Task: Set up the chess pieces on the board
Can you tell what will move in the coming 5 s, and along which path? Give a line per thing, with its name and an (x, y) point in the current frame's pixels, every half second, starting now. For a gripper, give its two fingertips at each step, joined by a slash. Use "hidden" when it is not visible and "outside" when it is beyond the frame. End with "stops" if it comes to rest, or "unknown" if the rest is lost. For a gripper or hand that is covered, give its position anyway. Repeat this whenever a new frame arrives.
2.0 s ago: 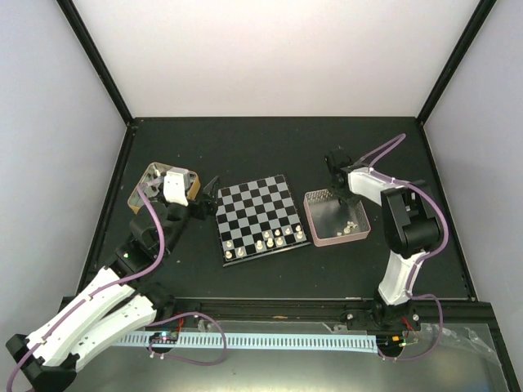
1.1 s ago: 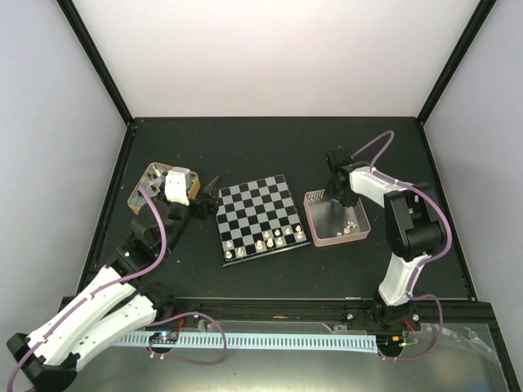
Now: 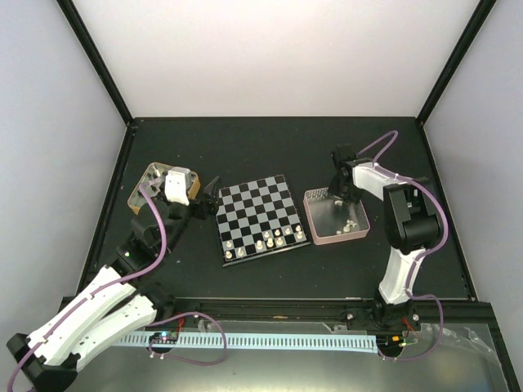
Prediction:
white pawn: (338, 203) (338, 205) (337, 208) (337, 212) (336, 215) (336, 217) (335, 217) hidden (313, 196) (307, 194) (306, 194)
left gripper: (220, 176)/(221, 194) (221, 177)/(222, 194) (221, 177)/(223, 194) (222, 177)/(223, 194) (222, 177)/(223, 194) (221, 177)/(223, 194) (226, 178)/(227, 195) (255, 184)/(251, 199) (289, 185)/(288, 195) (305, 188)/(302, 196) (308, 191)/(305, 197)
right gripper: (335, 198)/(344, 203) (334, 202)/(343, 206) (332, 205)/(343, 208) (331, 209)/(342, 211) (331, 213)/(341, 214) (331, 215)/(340, 217) (331, 214)/(336, 216) (324, 202)/(326, 206) (312, 196)/(313, 200) (307, 194)/(307, 198) (306, 194)/(306, 198)

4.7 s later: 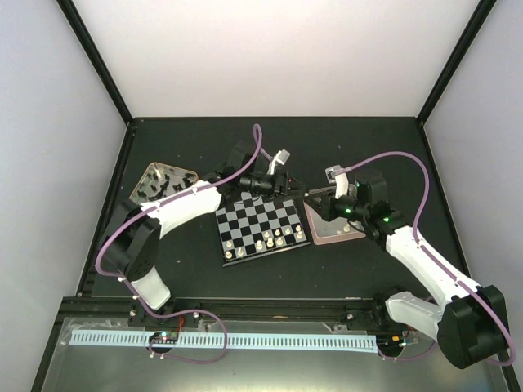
white pawn: (306, 194) (306, 194) (305, 194) (284, 198) hidden hidden hidden hidden (258, 237) stops
left gripper: (307, 190)/(305, 198) (308, 192)/(306, 196) (306, 193)/(305, 196) (284, 196)/(282, 200) (251, 225)/(249, 228) (251, 235)/(247, 237) (255, 235)/(251, 238) (258, 235)/(253, 238) (259, 234)/(254, 238) (258, 232)/(252, 236) (258, 229)/(251, 233)
right gripper: (306, 194)/(306, 198) (306, 194)/(306, 198) (305, 195)/(305, 204) (305, 197)/(306, 206) (311, 194)/(312, 205) (314, 194)/(314, 205) (314, 195)/(315, 205) (314, 195)/(315, 206) (314, 195)/(315, 206) (317, 198)/(319, 208) (329, 211)/(335, 217)

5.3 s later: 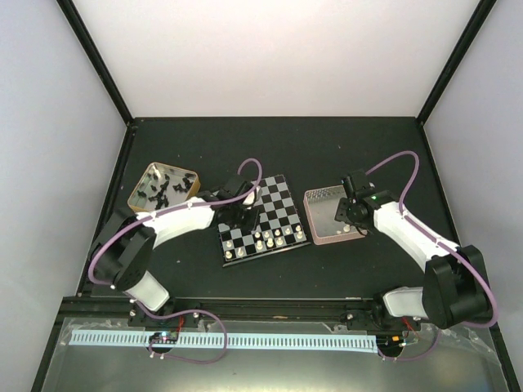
white bishop: (346, 228) (346, 228) (346, 228) (346, 228) (346, 228) (345, 214) (323, 193) (263, 203) (240, 224) hidden hidden
left gripper: (257, 228)/(251, 231) (259, 231)/(253, 235) (260, 231)/(253, 235) (258, 231)/(252, 235) (252, 223)/(245, 226) (246, 211)/(240, 217) (230, 196)/(227, 209) (206, 183)/(207, 200) (193, 178)/(197, 194) stops
right gripper: (337, 219)/(346, 223) (337, 220)/(346, 224) (336, 220)/(346, 224) (337, 220)/(347, 224) (338, 223)/(348, 226) (340, 214)/(347, 215) (318, 198)/(324, 198) (259, 209)/(265, 208) (239, 231)/(244, 230) (243, 242)/(249, 240) (246, 248)/(252, 246)

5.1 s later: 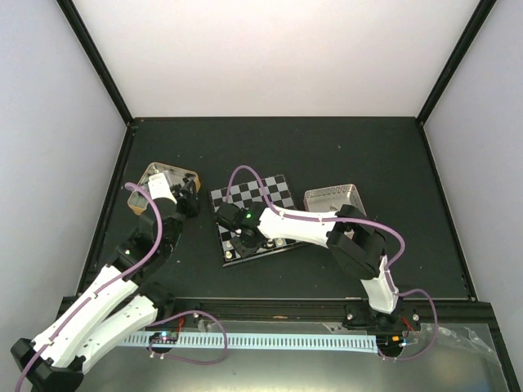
white pawn: hidden hidden hidden hidden hidden (343, 216) (341, 216) (339, 216) (337, 218) (305, 211) (273, 203)
left gripper: (192, 178)/(195, 194) (194, 179)/(197, 195) (197, 181)/(200, 196) (201, 182)/(203, 197) (205, 182)/(207, 198) (208, 183)/(210, 199) (210, 184)/(212, 199) (212, 184)/(214, 200) (220, 185)/(221, 201) (249, 195)/(247, 210) (271, 204)/(268, 216)
right gripper: (247, 248)/(253, 247) (271, 226)/(280, 226) (297, 208)/(307, 210) (313, 210)/(323, 212) (329, 212)/(339, 214) (337, 213)/(347, 215) (337, 213)/(345, 215) (336, 213)/(344, 215) (334, 215)/(339, 216) (303, 208)/(306, 211) (273, 201)/(274, 205)

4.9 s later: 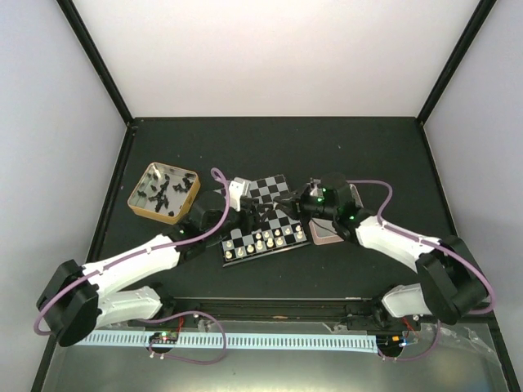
white pawn: (275, 204) (263, 198) (264, 198) (264, 198) (263, 199) (266, 204) (275, 211) hidden hidden hidden hidden
left gripper: (272, 205)/(268, 217) (268, 200)/(266, 212) (267, 199)/(266, 209) (266, 198)/(266, 205) (264, 199)/(265, 203) (266, 203)/(266, 207) (270, 212)/(267, 217) (259, 224)/(256, 227) (248, 235)/(244, 237) (247, 239)/(243, 241) (249, 241)/(245, 243)
right gripper: (275, 202)/(276, 206) (263, 197)/(264, 201) (263, 196)/(264, 200) (263, 195)/(264, 201) (262, 195)/(266, 205) (280, 193)/(285, 206) (312, 190)/(318, 203) (321, 194)/(326, 206) (329, 197)/(335, 209) stops

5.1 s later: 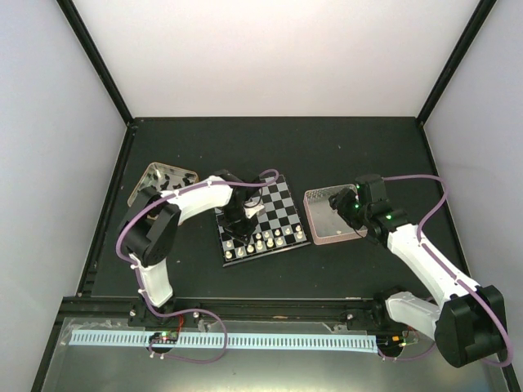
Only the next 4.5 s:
white pawn: (334, 212) (334, 212) hidden hidden (334, 212) (334, 212) (334, 213) (333, 214) hidden (284, 177)
left gripper: (249, 241)/(245, 243) (252, 236)/(244, 239) (255, 219)/(248, 225) (259, 198)/(250, 209) (259, 197)/(251, 208) (259, 197)/(251, 208) (259, 197)/(251, 208) (259, 196)/(251, 207) (258, 189)/(251, 202) (258, 178)/(250, 193)
right gripper: (330, 198)/(336, 209) (330, 200)/(336, 210) (328, 205)/(337, 214) (328, 206)/(339, 212) (328, 207)/(339, 211) (328, 209)/(339, 213) (329, 210)/(337, 214) (329, 209)/(333, 212) (313, 195)/(316, 198) (284, 179)/(284, 183)

